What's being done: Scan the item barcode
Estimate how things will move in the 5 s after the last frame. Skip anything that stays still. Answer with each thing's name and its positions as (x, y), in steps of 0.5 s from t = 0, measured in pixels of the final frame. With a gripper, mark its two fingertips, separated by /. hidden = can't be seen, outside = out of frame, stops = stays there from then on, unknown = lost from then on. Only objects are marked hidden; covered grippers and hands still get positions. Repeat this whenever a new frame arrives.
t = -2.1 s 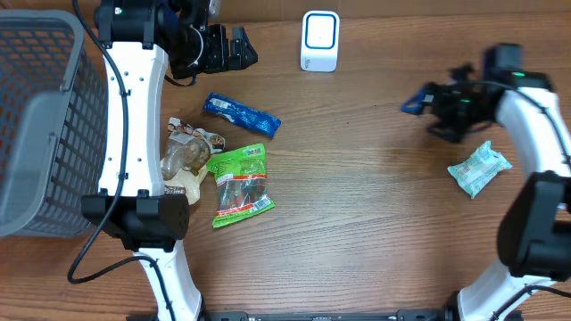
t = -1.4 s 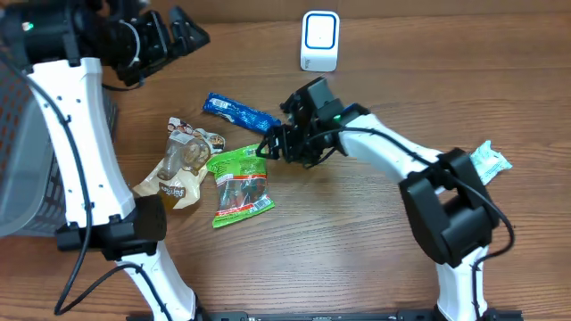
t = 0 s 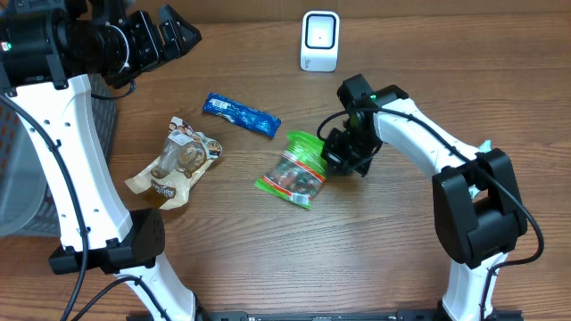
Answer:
green snack bag: (296, 170) (305, 174) (309, 174) (318, 170) (331, 160) (334, 163) (327, 170) (339, 166) (356, 150) (357, 134) (352, 148)
robot's right gripper: (327, 174)/(327, 174) (339, 157)/(373, 153) (322, 149)/(342, 132) (318, 173)/(327, 168) (351, 155)/(351, 155) (345, 142)/(374, 144) (323, 156)/(341, 150) (345, 165)/(345, 165) (356, 119)/(356, 119) (358, 116)/(358, 116) (357, 144)/(382, 157)

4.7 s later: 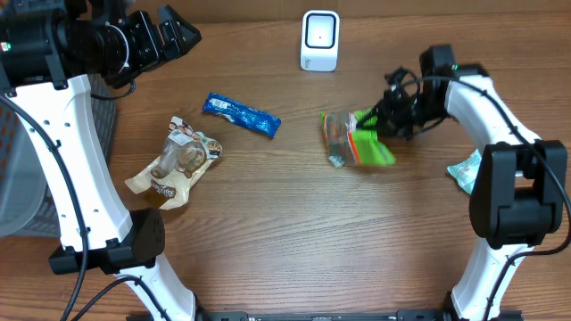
green snack bag: (355, 138) (350, 152) (349, 157) (350, 149) (350, 142) (358, 98) (332, 26) (337, 13) (342, 14) (330, 12) (321, 10)
robot's right gripper: (358, 130)/(359, 130) (359, 152)/(386, 167) (338, 148)/(370, 162) (339, 164)/(344, 165) (350, 152)/(350, 152) (363, 103)/(363, 103) (352, 32)/(352, 32) (349, 4)/(349, 4) (337, 11)/(337, 11) (323, 12)/(323, 12) (328, 7)/(328, 6)

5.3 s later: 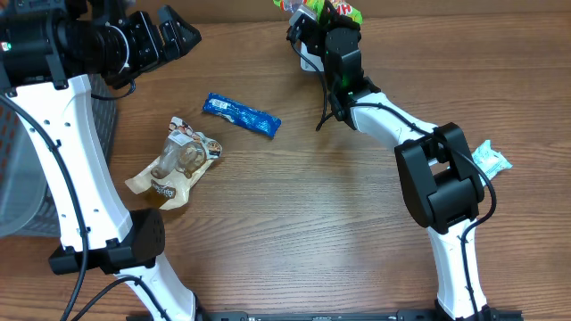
green snack bag: (321, 9) (319, 9) (294, 55) (359, 85) (423, 114) (447, 126) (408, 107) (414, 110) (443, 125) (460, 135) (460, 135)
robot's right gripper: (327, 6)/(328, 6) (324, 9)/(324, 9) (307, 50)/(307, 50) (426, 66)/(426, 66) (476, 129)/(481, 133) (439, 106)/(456, 120) (354, 79)/(372, 86) (381, 96)/(397, 104) (441, 125)/(454, 135) (370, 67)/(396, 73) (263, 88)/(288, 93)

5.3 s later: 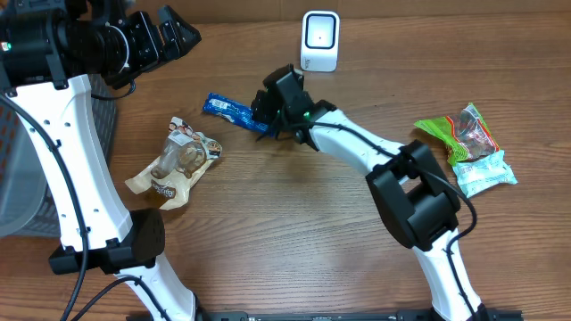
dark blue snack packet: (242, 114) (240, 116) (235, 115) (244, 130) (292, 143) (292, 143) (292, 143) (294, 144) (302, 134) (313, 82) (325, 30)
robot's right gripper: (254, 106)/(278, 113) (261, 119)/(281, 126) (249, 124)/(271, 126) (272, 139)/(277, 140) (321, 145)/(347, 137) (295, 135)/(316, 107) (301, 147)/(310, 129) (311, 149)/(313, 146) (313, 140)/(313, 140) (318, 78)/(318, 78) (331, 47)/(332, 46)

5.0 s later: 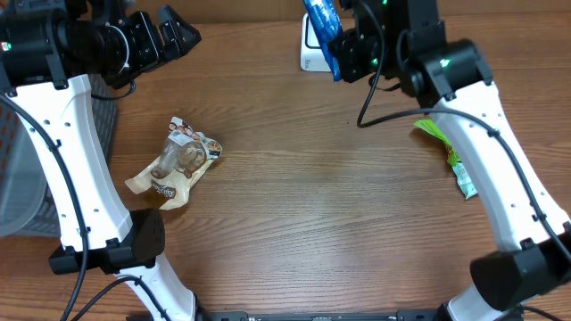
dark blue snack packet: (325, 30) (334, 28) (346, 19) (348, 17) (349, 19) (349, 18) (349, 14) (348, 11) (346, 8) stops
robot's right gripper: (331, 47)/(332, 46) (337, 55)/(338, 54) (352, 25)/(353, 25) (367, 19)/(368, 19) (361, 34)/(361, 33) (361, 24)/(362, 23) (363, 21)/(364, 20) (365, 10)/(365, 9) (357, 3)/(357, 3) (355, 3)/(355, 2) (344, 6)/(344, 6)

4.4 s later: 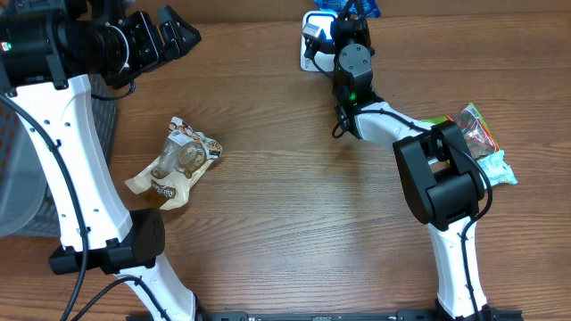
dark blue snack packet: (345, 5) (342, 5) (346, 15) (350, 25) (507, 116) (498, 139) (492, 157) (495, 152) (499, 147) stops
beige pouch with clear window: (176, 163) (176, 163) (176, 163) (176, 163) (176, 163) (176, 163) (176, 163) (176, 163) (176, 163) (174, 161) (193, 160)
robot's left gripper: (153, 62)/(195, 38) (153, 62)/(195, 38) (153, 62)/(195, 38) (153, 62)/(195, 38) (153, 62)/(195, 38) (153, 62)/(195, 38) (153, 62)/(195, 38) (153, 62)/(195, 38) (145, 89)/(195, 72) (150, 151)/(189, 140) (185, 153)/(220, 145)
robot's right gripper: (355, 3)/(355, 2) (350, 4)/(350, 3) (327, 26)/(327, 25) (402, 54)/(403, 53) (510, 128)/(511, 128) (474, 131)/(505, 150) (355, 67)/(388, 77) (289, 105)/(324, 106) (293, 103)/(329, 106) stops

